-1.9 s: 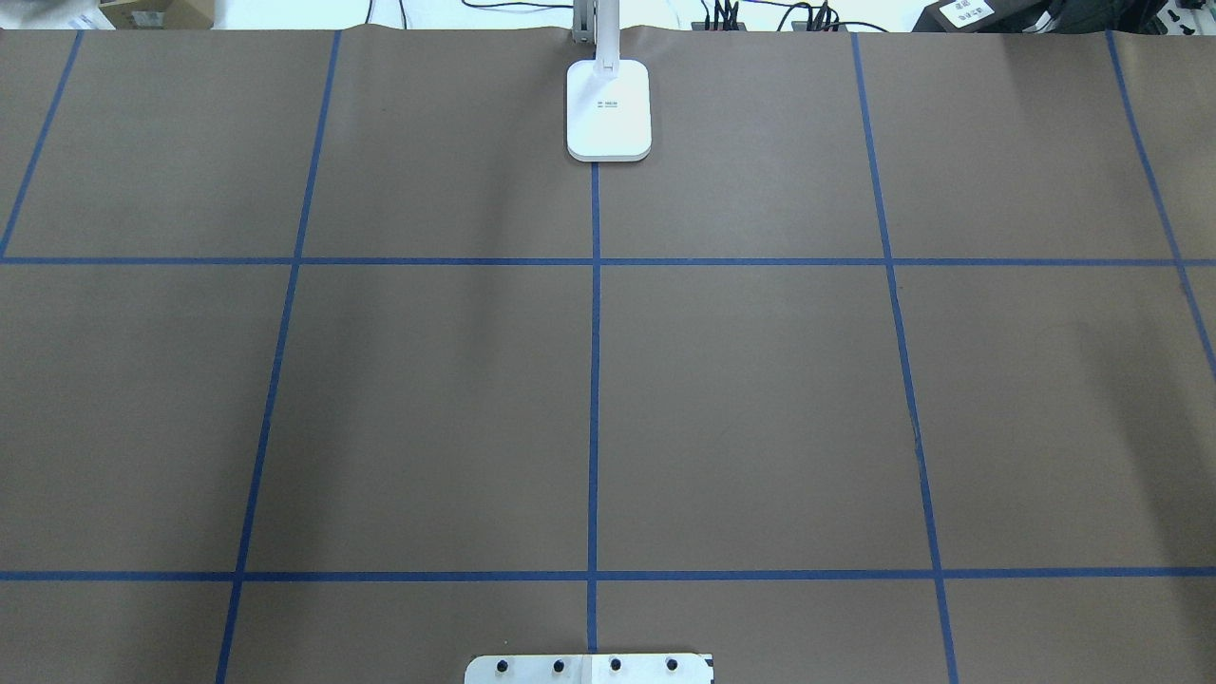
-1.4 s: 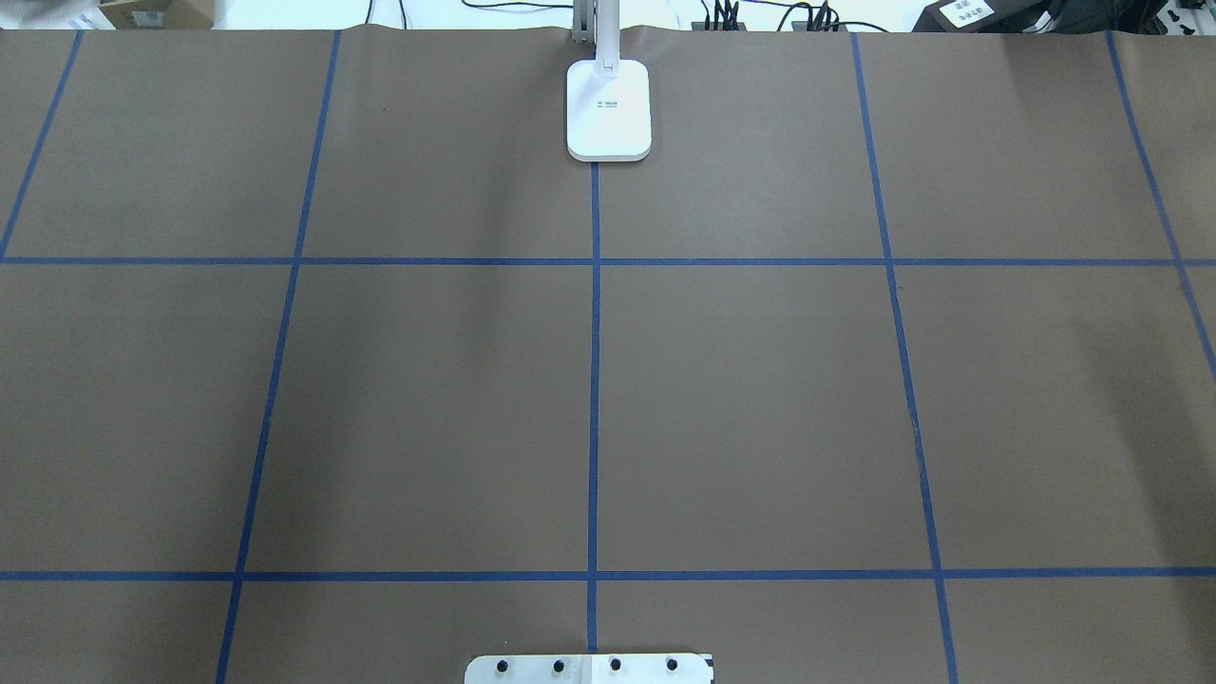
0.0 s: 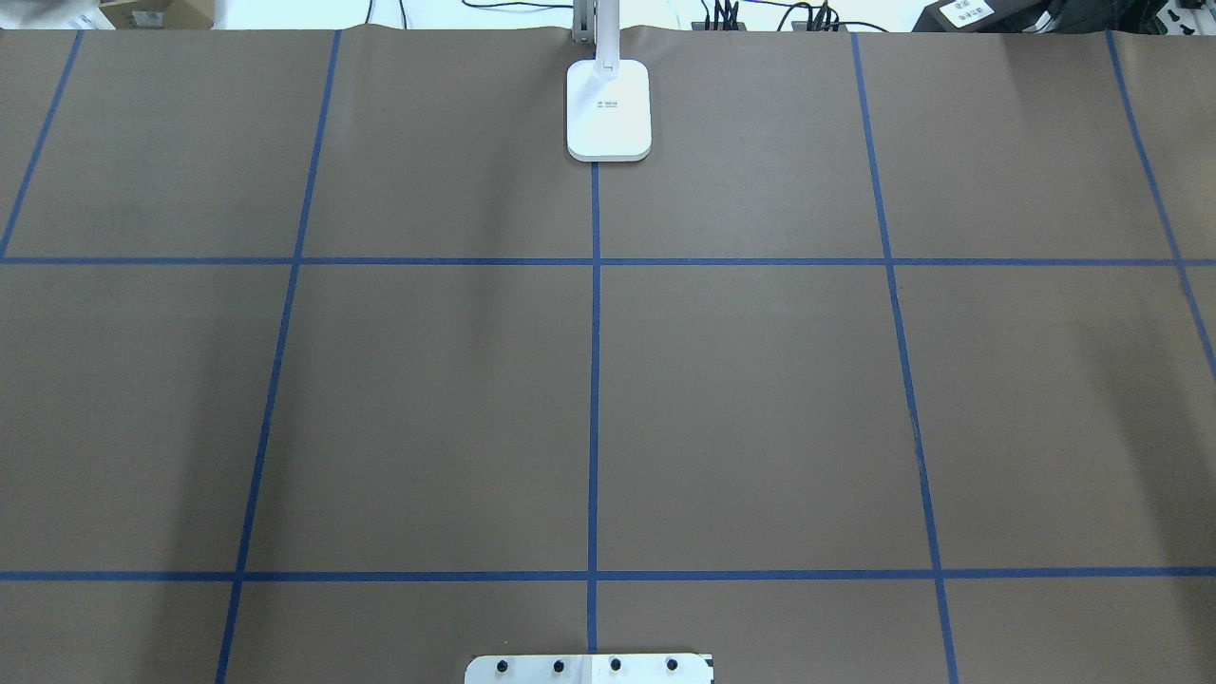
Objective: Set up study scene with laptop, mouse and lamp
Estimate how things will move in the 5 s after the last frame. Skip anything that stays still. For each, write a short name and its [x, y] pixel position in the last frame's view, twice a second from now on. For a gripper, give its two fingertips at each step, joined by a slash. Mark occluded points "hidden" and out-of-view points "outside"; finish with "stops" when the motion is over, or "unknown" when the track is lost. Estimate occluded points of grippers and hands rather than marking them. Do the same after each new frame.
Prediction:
open grey laptop: hidden hidden hidden hidden hidden hidden hidden hidden hidden [42, 276] [85, 236]

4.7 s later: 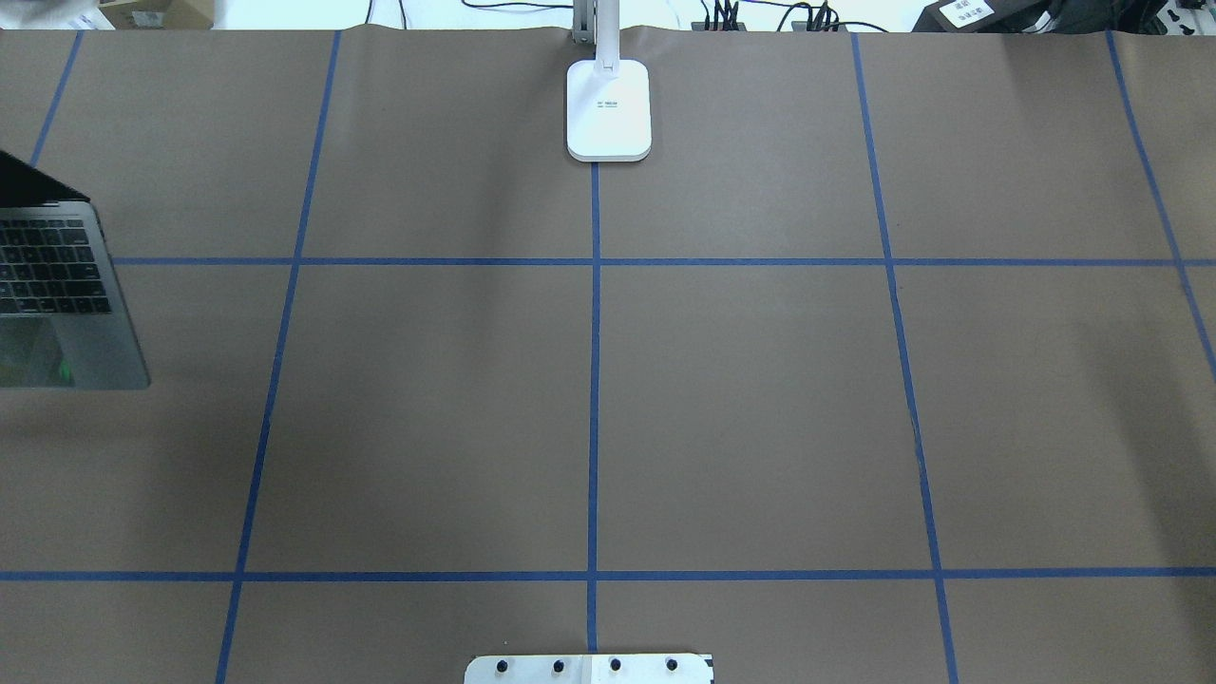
open grey laptop: [42, 276] [136, 212] [269, 214] [347, 240] [426, 267] [459, 269] [465, 260] stops
left gripper: outside outside [171, 77]/[175, 60] [283, 105]/[287, 90] [394, 133]/[399, 119] [442, 137]/[448, 125] [456, 129]/[462, 118] [454, 135]/[462, 123] [433, 145]/[456, 87] [355, 149]/[385, 75] [180, 205]/[239, 122]

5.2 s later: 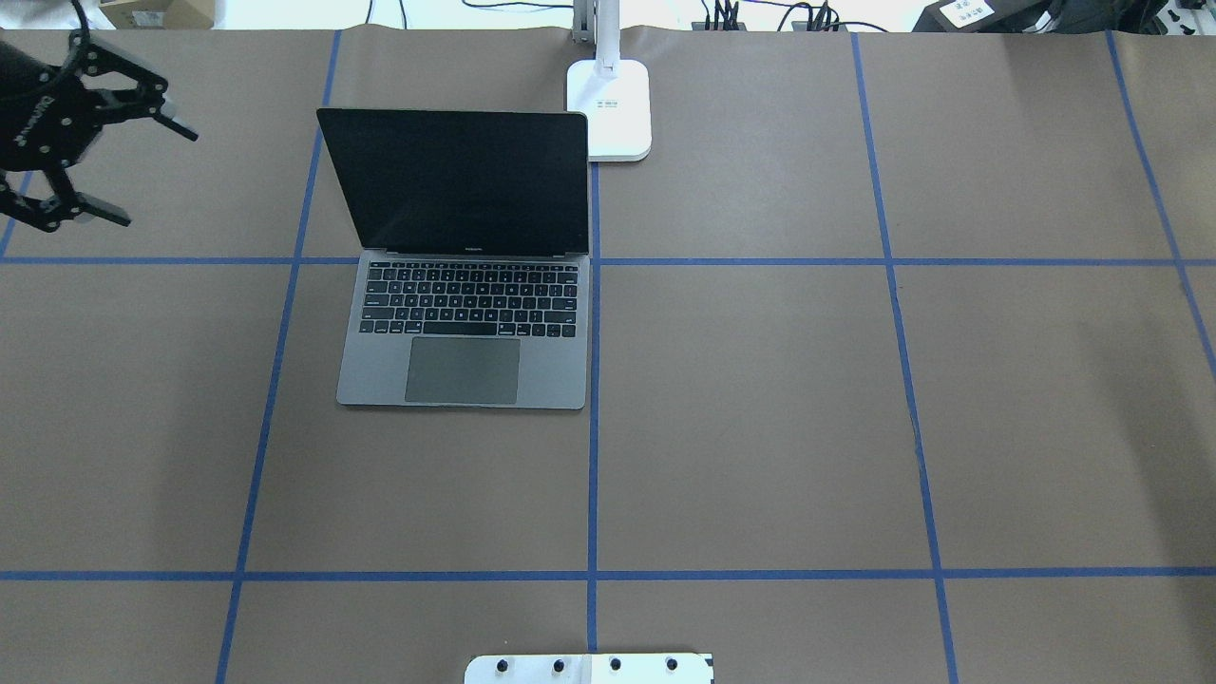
left gripper: [127, 222]/[196, 137] [33, 233]/[110, 170] outside outside outside outside outside outside outside outside outside

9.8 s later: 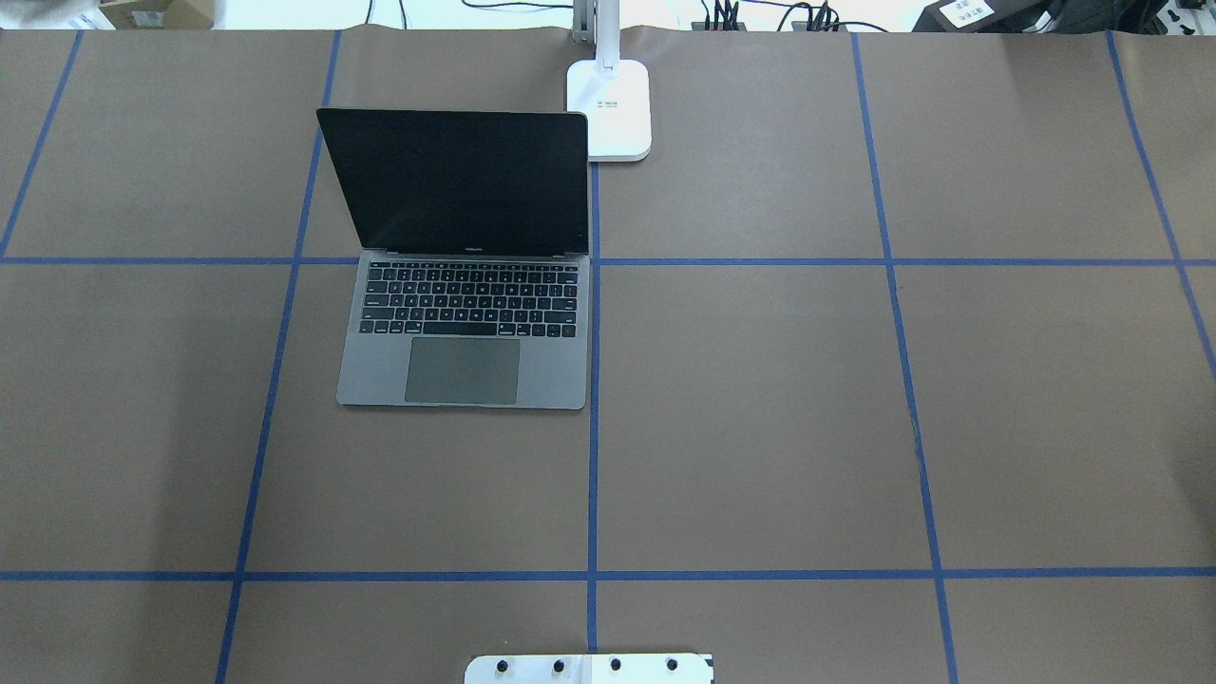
black mouse pad: hidden hidden [1181, 454] [1102, 412] [1024, 369] [892, 339] [796, 365] [749, 373] [720, 370] [708, 343] [727, 325]
right gripper: outside outside outside outside [1060, 327]/[1055, 319] [897, 306]/[893, 298] [823, 353]/[819, 344] [776, 352]/[772, 343] [741, 333]/[737, 323] [729, 307]/[725, 297] [748, 286]/[744, 276]

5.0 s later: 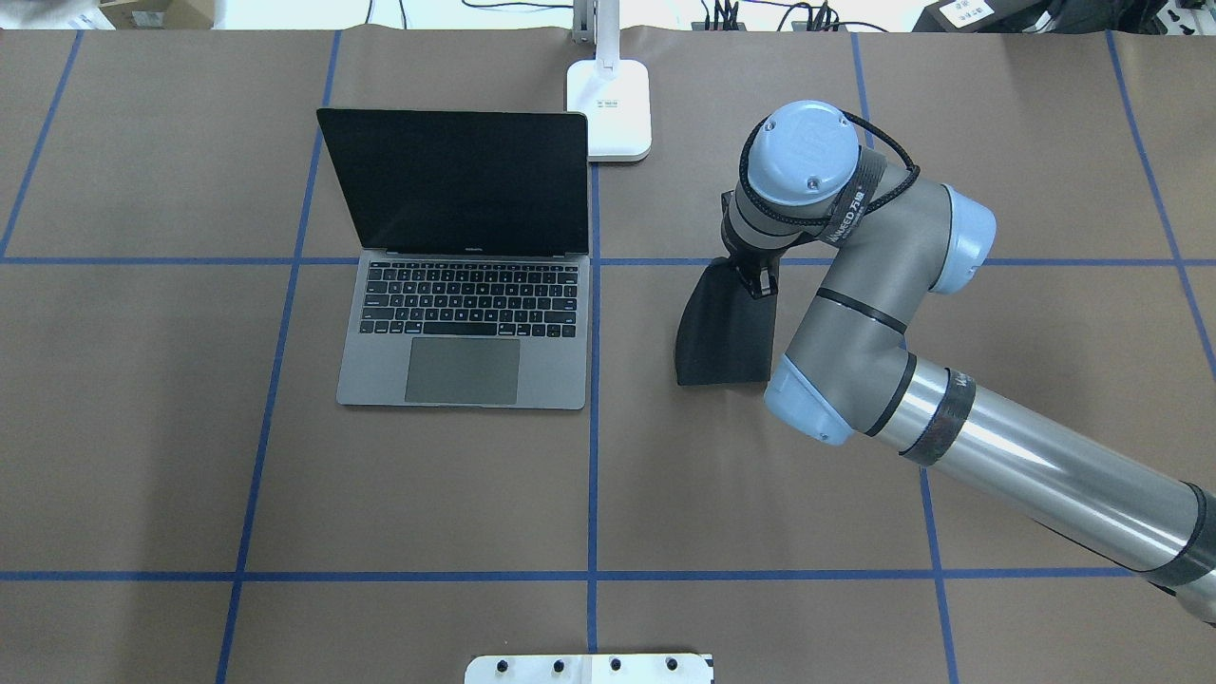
black mouse pad: [728, 325] [714, 311] [668, 311] [667, 315] [688, 314] stops
right gripper: [749, 285]/[745, 276] [736, 275]/[734, 265] [668, 283]/[668, 272] [672, 294]/[672, 282] [703, 295]/[703, 283] [698, 296]/[697, 281] [746, 290]/[713, 251] [803, 283]/[734, 216] [976, 266]/[897, 226] [1117, 284]/[1104, 257] outside

